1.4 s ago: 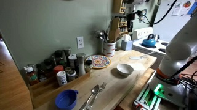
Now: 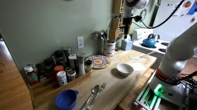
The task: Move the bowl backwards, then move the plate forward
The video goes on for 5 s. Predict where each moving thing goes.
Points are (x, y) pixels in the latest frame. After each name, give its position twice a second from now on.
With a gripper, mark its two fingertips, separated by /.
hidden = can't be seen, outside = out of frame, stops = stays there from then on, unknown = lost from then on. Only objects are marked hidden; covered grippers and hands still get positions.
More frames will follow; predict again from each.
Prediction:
gripper: (126, 38)/(126, 39) (126, 44)/(129, 47) (125, 46)/(128, 49) (121, 49)/(124, 52) (115, 55)/(120, 59) (112, 60)/(119, 64) (112, 60)/(119, 64) (113, 62)/(120, 65) (113, 64)/(121, 67) (115, 66)/(118, 67) (116, 65)/(117, 66)

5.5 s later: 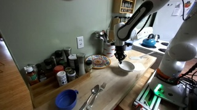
white bowl: (127, 66) (130, 62) (132, 59) (132, 59) (129, 54) (126, 52) (124, 52) (123, 51) (122, 51) (121, 51) (120, 51)
gripper: (120, 63)/(121, 63) (125, 59)/(126, 59) (129, 56)/(130, 56) (129, 56)/(130, 56) (130, 52)/(130, 53) (128, 52)/(128, 52) (130, 51)/(129, 51) (129, 52)/(128, 52) (127, 52)/(127, 52) (126, 52)/(126, 52) (125, 52)/(124, 52)

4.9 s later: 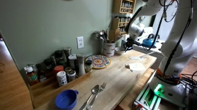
gripper: (125, 52)/(124, 52) (124, 53)/(124, 53) (123, 52)/(123, 52) (122, 52)/(121, 52) (125, 52)/(120, 50) (128, 50)/(122, 48) (129, 50)/(124, 48) (129, 49)/(125, 48) (125, 50)/(120, 48) (124, 50)/(119, 48) (117, 55)/(114, 52)

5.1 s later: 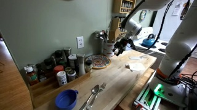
colorful patterned plate: (98, 62) (98, 62) (98, 62) (98, 62) (98, 62) (98, 62) (97, 62) (98, 61) (98, 61) (99, 60) (103, 61)
gripper: (117, 56)/(113, 52) (114, 60)/(110, 55) (113, 60)/(109, 55) (111, 59)/(107, 55) (111, 60)/(106, 56) (109, 61)/(105, 57) (108, 61)/(103, 56) (106, 61)/(104, 59) (105, 60)/(105, 59) (107, 58)/(107, 58) (110, 58)/(110, 58)

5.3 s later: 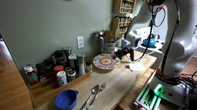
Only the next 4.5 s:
colorful patterned plate: (106, 62) (113, 67) (114, 70) (114, 72) (114, 73) (113, 74) stops
gripper: (114, 59)/(114, 59) (119, 62)/(119, 62) (121, 65)/(121, 65) (119, 66)/(119, 66) (117, 66)/(117, 66) (117, 67)/(117, 66) (117, 65)/(116, 63) (119, 62)/(116, 59) (116, 53)/(111, 50) (115, 52)/(108, 50)

